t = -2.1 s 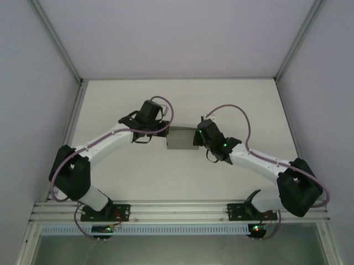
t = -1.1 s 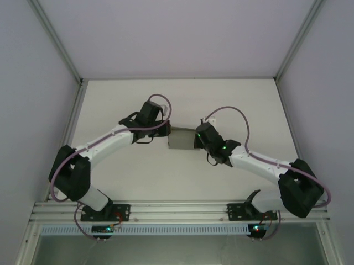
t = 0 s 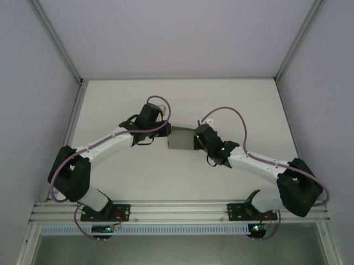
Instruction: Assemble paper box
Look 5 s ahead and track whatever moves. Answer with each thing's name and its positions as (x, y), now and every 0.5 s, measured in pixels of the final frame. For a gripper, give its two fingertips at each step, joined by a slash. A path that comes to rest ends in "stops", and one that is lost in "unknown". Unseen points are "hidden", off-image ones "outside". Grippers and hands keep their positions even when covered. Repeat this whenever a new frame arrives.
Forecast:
grey paper box: (183, 138) (182, 139) (181, 140) (180, 140) (180, 140) (179, 140) (177, 140) (175, 141) (174, 141) stops
robot's left gripper: (169, 128)/(170, 128) (163, 132)/(168, 133) (163, 134)/(167, 134) (165, 133)/(165, 133) (165, 133)/(165, 133) (163, 133)/(163, 133) (160, 131)/(160, 131) (158, 134)/(160, 134) (158, 134)/(158, 134) (157, 134)/(157, 134) (156, 136)/(156, 136)
robot's right gripper: (199, 134)/(199, 134) (197, 135)/(197, 135) (196, 135)/(196, 134) (195, 134)/(195, 134) (195, 135)/(195, 134) (194, 135)/(194, 135) (191, 135)/(191, 135) (191, 135)/(191, 135) (190, 135)/(191, 135) stops

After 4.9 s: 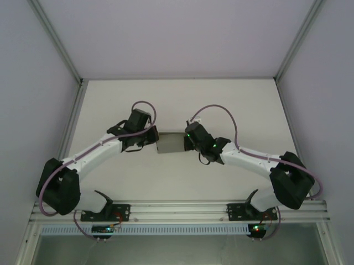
robot's left gripper: (156, 135)/(156, 135) (155, 136)/(155, 136) (156, 135)/(156, 135) (156, 135)/(156, 135) (156, 135)/(156, 135) (153, 133)/(164, 134) (140, 128)/(157, 124) (147, 135)/(155, 131) (153, 137)/(156, 135) (155, 136)/(156, 136) (155, 135)/(162, 133)
robot's right gripper: (188, 136)/(189, 135) (188, 135)/(188, 135) (186, 136)/(192, 134) (183, 124)/(196, 121) (185, 126)/(197, 124) (184, 126)/(196, 125) (184, 129)/(195, 127) (183, 130)/(193, 128) (184, 132)/(190, 131) (186, 133)/(187, 133) (187, 132)/(190, 131)

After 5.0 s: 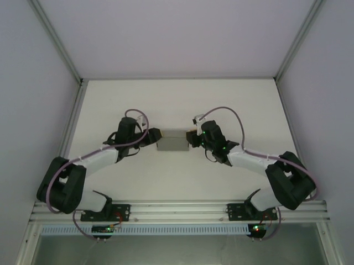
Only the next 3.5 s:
grey paper box: (173, 140) (170, 141) (170, 141) (171, 134) (177, 132) (181, 136) stops
robot's left gripper: (155, 135)/(162, 132) (147, 113)/(163, 110) (126, 129)/(143, 124) (120, 131)/(137, 124) (118, 134)/(135, 127) (109, 129)/(127, 123) (96, 128)/(115, 124) (98, 128)/(116, 125)
robot's right gripper: (187, 132)/(190, 131) (178, 123)/(193, 117) (169, 141)/(170, 123) (173, 140)/(173, 131) (181, 131)/(182, 120) (192, 144)/(198, 125) (238, 129)/(258, 129) (234, 123)/(253, 123)

